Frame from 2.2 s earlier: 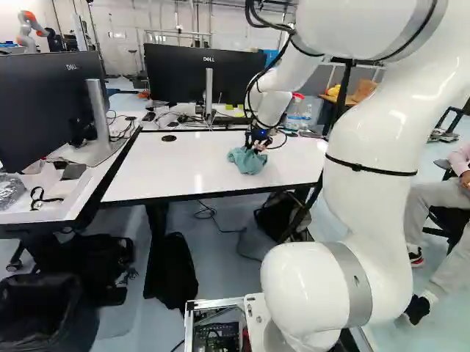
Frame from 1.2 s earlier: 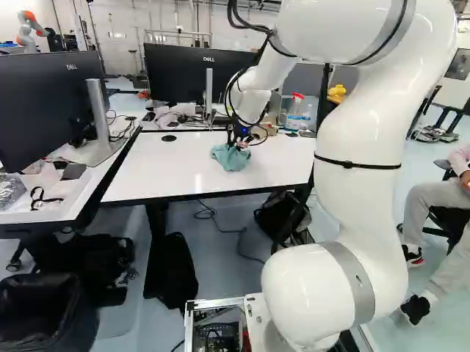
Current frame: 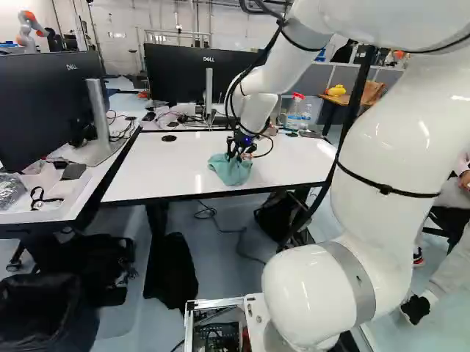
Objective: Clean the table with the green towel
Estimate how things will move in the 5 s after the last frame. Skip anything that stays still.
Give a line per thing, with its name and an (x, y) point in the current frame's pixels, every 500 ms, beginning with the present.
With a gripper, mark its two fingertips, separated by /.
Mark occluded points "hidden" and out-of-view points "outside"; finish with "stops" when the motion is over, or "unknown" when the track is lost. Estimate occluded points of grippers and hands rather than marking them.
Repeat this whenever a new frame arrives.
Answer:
green towel: (231, 169) (224, 166) (214, 165) (209, 166) (213, 164) (217, 161) (228, 158) (238, 155) (243, 155) (243, 160) (242, 164)
robot's right gripper: (231, 164)/(234, 165) (224, 158)/(228, 158) (213, 157)/(216, 157) (203, 161)/(207, 162) (203, 160)/(207, 161) (214, 153)/(218, 154) (226, 151)/(230, 152) (238, 148)/(241, 149) (243, 146)/(247, 148) (243, 153)/(246, 154) (242, 159)/(245, 160)

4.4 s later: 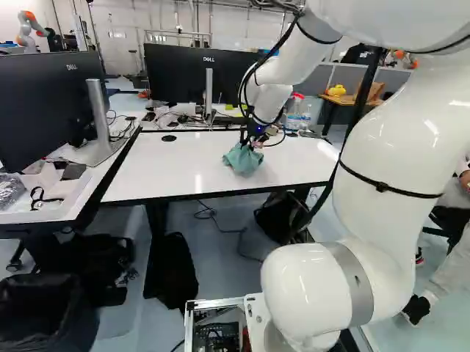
green towel: (243, 159) (242, 164) (242, 164) (246, 163) (249, 162) (249, 157) (243, 155) (239, 159) (242, 165) (247, 168) (252, 164)
robot's right gripper: (243, 152)/(246, 153) (242, 159)/(245, 160) (241, 161)/(245, 162) (243, 164)/(246, 165) (250, 160)/(253, 161) (249, 155)/(252, 156) (243, 153)/(246, 154) (239, 157)/(242, 158) (241, 163)/(245, 164) (249, 166)/(252, 167) (256, 162)/(259, 163)

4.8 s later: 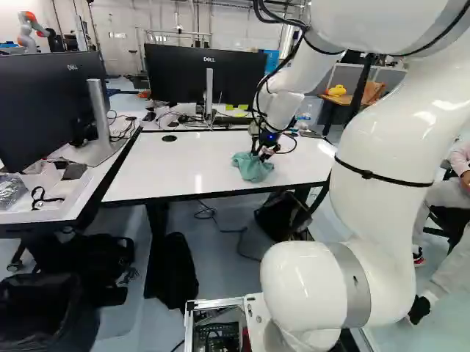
green towel: (253, 166) (251, 161) (249, 156) (245, 157) (239, 159) (243, 164) (245, 166) (242, 164) (235, 161) (224, 161) (216, 163)
robot's right gripper: (254, 164)/(257, 165) (255, 159)/(258, 160) (251, 154)/(254, 155) (242, 153)/(244, 154) (238, 156)/(241, 158) (241, 162)/(245, 163) (248, 165)/(252, 167) (245, 160)/(248, 162) (234, 153)/(238, 154) (223, 154)/(227, 155) (212, 157)/(216, 158)

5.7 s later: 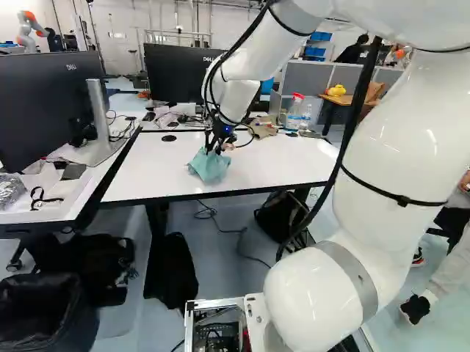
green towel: (209, 165) (212, 160) (222, 149) (233, 145) (243, 142) (253, 140) (262, 138) (270, 136) (278, 134) (286, 133) (287, 135)
robot's right gripper: (209, 158)/(213, 158) (211, 153)/(215, 154) (221, 142)/(225, 143) (232, 138)/(236, 139) (243, 136)/(246, 137) (252, 134)/(255, 135) (261, 132)/(264, 133) (270, 131)/(273, 132) (278, 129)/(281, 130) (285, 127)/(288, 129) (288, 126)/(293, 129)

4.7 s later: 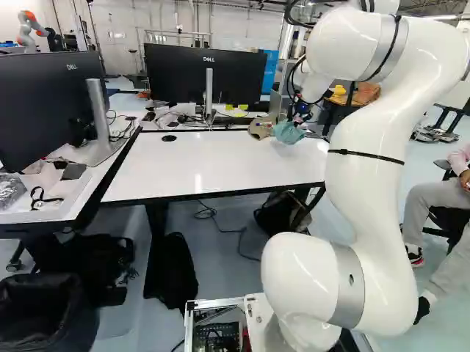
green towel: (288, 133) (287, 137) (286, 142) (285, 146) stops
robot's right gripper: (288, 127)/(291, 128) (285, 123)/(297, 130) (281, 119)/(303, 131) (273, 119)/(295, 131) (266, 121)/(289, 132) (260, 123)/(284, 135) (257, 127)/(283, 138) (258, 133)/(286, 142) (260, 135)/(288, 144) (259, 136)/(288, 145) (258, 139)/(287, 147)

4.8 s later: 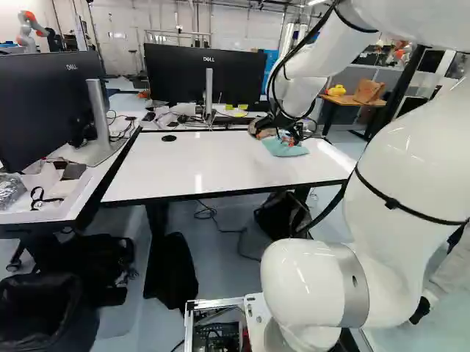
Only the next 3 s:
robot's right gripper: (259, 138)/(287, 146) (257, 141)/(286, 148) (254, 146)/(284, 151) (250, 151)/(280, 154) (246, 155)/(277, 157) (243, 159)/(274, 159) (241, 161)/(273, 160)

